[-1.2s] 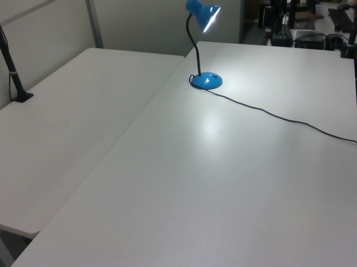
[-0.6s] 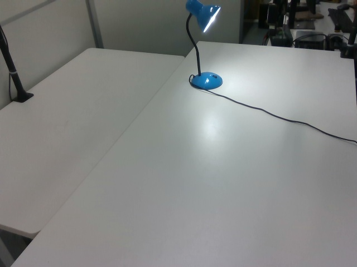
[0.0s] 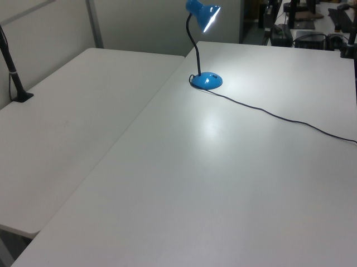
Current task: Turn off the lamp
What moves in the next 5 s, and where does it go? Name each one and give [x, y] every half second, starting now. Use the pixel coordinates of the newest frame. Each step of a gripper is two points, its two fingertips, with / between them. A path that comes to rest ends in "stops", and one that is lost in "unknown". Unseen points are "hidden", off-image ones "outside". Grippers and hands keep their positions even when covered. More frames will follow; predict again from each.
gripper: [269, 34]/[267, 37] [246, 46]/[245, 46] [230, 63]/[230, 63] [221, 69]/[221, 70] [218, 73]/[218, 73] [217, 77]/[217, 77] [217, 77]/[217, 77] [217, 78]/[217, 78] [217, 77]/[217, 77] [230, 62]/[230, 62] [267, 42]/[262, 48]

